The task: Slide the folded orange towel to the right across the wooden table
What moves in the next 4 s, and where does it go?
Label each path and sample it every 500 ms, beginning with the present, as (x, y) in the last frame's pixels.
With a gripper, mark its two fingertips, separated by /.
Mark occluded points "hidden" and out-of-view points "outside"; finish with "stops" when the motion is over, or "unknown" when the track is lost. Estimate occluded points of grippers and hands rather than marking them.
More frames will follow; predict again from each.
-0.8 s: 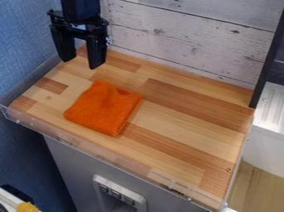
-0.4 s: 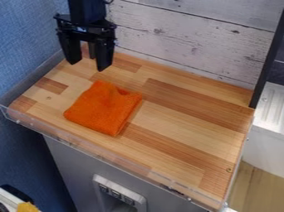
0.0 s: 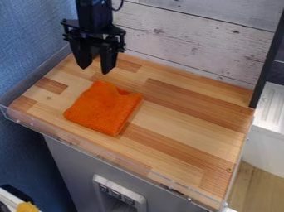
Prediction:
folded orange towel: (104, 108) (104, 108) (104, 108) (107, 107) (124, 110) (135, 113) (141, 120) (137, 124) (134, 123)
black robot gripper: (85, 67)/(106, 73) (93, 86)/(100, 88) (98, 104)/(102, 105) (102, 111)/(106, 112) (119, 113)/(123, 114) (130, 116)/(135, 117) (135, 119)/(143, 122) (109, 99)/(129, 105) (74, 69)/(102, 78)

